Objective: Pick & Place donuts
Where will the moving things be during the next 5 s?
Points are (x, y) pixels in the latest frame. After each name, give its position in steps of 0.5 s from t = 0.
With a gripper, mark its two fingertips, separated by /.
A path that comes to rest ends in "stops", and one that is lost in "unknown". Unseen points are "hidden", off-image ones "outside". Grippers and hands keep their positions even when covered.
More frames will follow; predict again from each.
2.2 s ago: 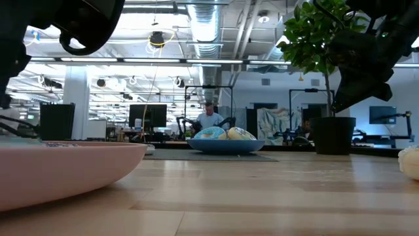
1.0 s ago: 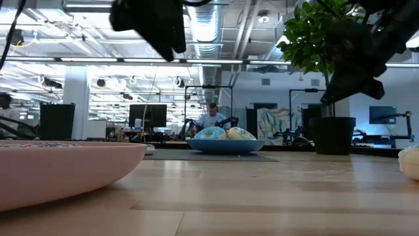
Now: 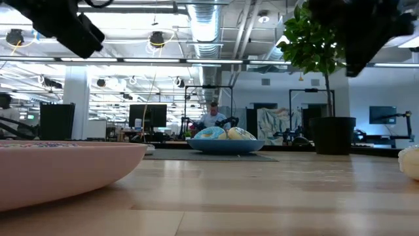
robot's left gripper: (102, 48)/(102, 48) (103, 49)/(103, 49) (106, 58)/(106, 58) stops
robot's right gripper: (352, 78)/(352, 78) (411, 68)/outside (410, 67)/outside (402, 68)/(415, 74) (406, 85)/(418, 91) outside outside outside outside outside outside

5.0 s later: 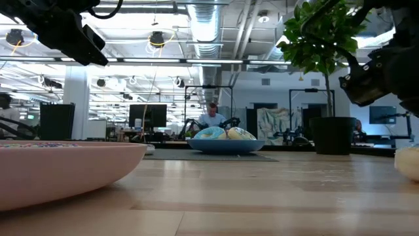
white donut with blue drizzle: (410, 163) (342, 118) (275, 74) (229, 83) (232, 128) (232, 127) (233, 129) (236, 130) (238, 131) stops
robot's left gripper: (107, 61)/(107, 61) (108, 61)/(108, 61) (108, 53)/(108, 53) (105, 35)/(105, 35) (107, 38)/(107, 38) stops
robot's right gripper: outside outside (290, 76)/(304, 86) (228, 86)/(236, 92) (232, 130)/(240, 132) (232, 130)/(246, 132) (232, 132)/(250, 133) (237, 134)/(254, 135) (237, 135)/(254, 136) (243, 129)/(260, 130) (242, 110)/(258, 114)

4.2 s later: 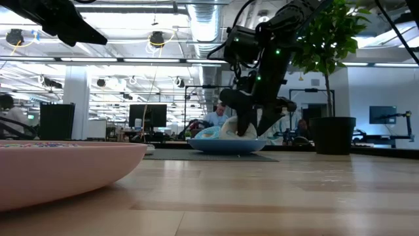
robot's left gripper: (108, 41)/(108, 41) (107, 41)/(107, 41) (101, 34)/(101, 34) (112, 10)/(112, 9) (158, 61)/(164, 50) (165, 110)/(179, 105) (149, 138)/(169, 137) (139, 138)/(158, 140) (139, 137)/(158, 139) (136, 151)/(157, 155) (141, 145)/(162, 149)
robot's right gripper: (240, 136)/(257, 136) (242, 123)/(258, 124) (254, 96)/(269, 102) (319, 102)/(322, 106) (361, 115)/(361, 115) (363, 126)/(363, 126) stops

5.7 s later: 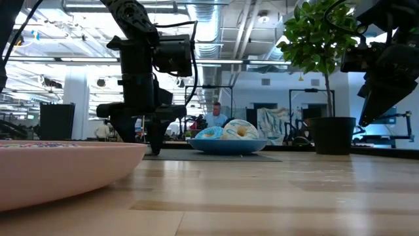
small white-frosted donut: (145, 149) (145, 149) (148, 139) (151, 125) (151, 110) (139, 87) hidden hidden hidden hidden hidden
robot's left gripper: (133, 152)/(154, 156) (135, 153)/(152, 156) (135, 154)/(151, 156) (139, 144)/(155, 145) (151, 116)/(166, 113) (138, 98)/(156, 90) (73, 70)/(95, 48) outside outside outside outside
robot's right gripper: (362, 127)/(362, 127) (362, 127)/(362, 127) (362, 127)/(362, 127) (361, 126)/(361, 126) (353, 121)/(353, 121) (336, 107)/(336, 107) (332, 104)/(332, 104) (327, 121)/(327, 121) (320, 118)/(320, 118) stops

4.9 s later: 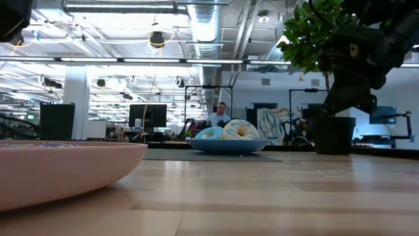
robot's left gripper: outside outside (107, 15)/(123, 3) (188, 42)/(189, 42) (248, 34)/(248, 34) (255, 54)/(255, 54) (186, 33)/(186, 33) (136, 34)/(136, 34) (113, 45)/(113, 45) (106, 44)/(106, 44) (107, 57)/(107, 57)
robot's right gripper: (321, 116)/(321, 116) (321, 116)/(321, 116) (321, 116)/(321, 116) (321, 116)/(321, 116) (328, 121)/(328, 121) (338, 124)/(338, 124) (330, 118)/(330, 118) (324, 111)/(324, 111) (316, 106)/(316, 106) stops

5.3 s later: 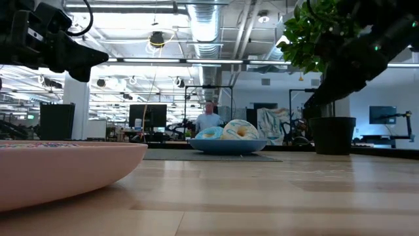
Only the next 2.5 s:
robot's right gripper: (305, 108)/(305, 108) (298, 81)/(298, 81) (337, 58)/(337, 58) (341, 76)/(341, 76) (336, 79)/(336, 79) (332, 81)/(332, 81)

